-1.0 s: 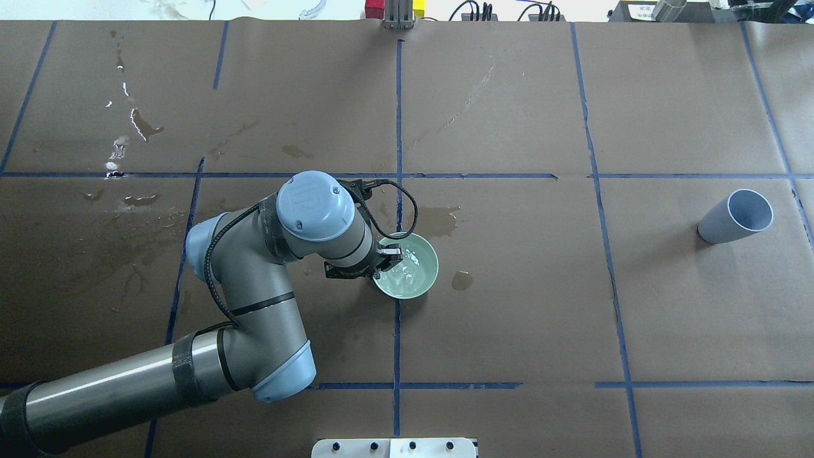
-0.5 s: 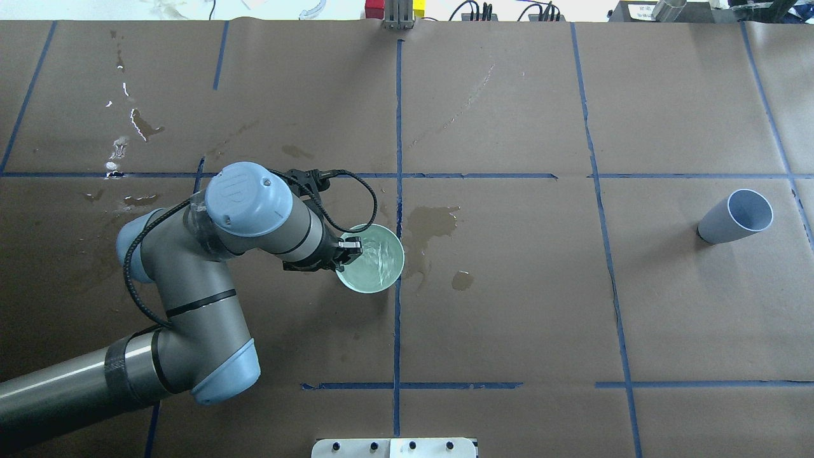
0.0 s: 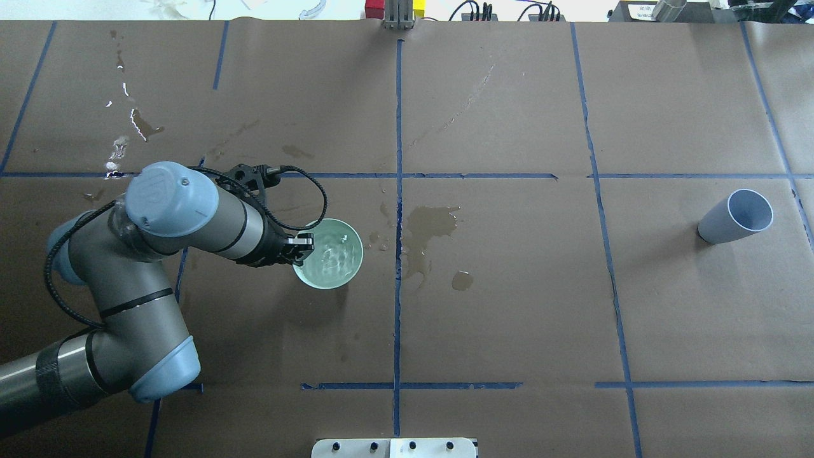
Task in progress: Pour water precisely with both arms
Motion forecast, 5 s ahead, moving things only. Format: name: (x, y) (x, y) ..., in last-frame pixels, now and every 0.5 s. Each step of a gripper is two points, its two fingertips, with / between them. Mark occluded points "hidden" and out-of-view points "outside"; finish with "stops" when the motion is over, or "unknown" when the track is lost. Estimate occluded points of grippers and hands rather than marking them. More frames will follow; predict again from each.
pale green bowl: (328, 253) (269, 244) (203, 237) (150, 238) (96, 238) (68, 242) (63, 246) stops
robot's left gripper: (301, 261)/(302, 261) (244, 250)/(246, 250) (178, 242)/(179, 242) (125, 242)/(126, 242) (75, 241)/(76, 241) (43, 245)/(44, 245) (39, 249)/(40, 249) (35, 251)/(42, 251) (21, 242)/(48, 241) outside/(18, 196) outside

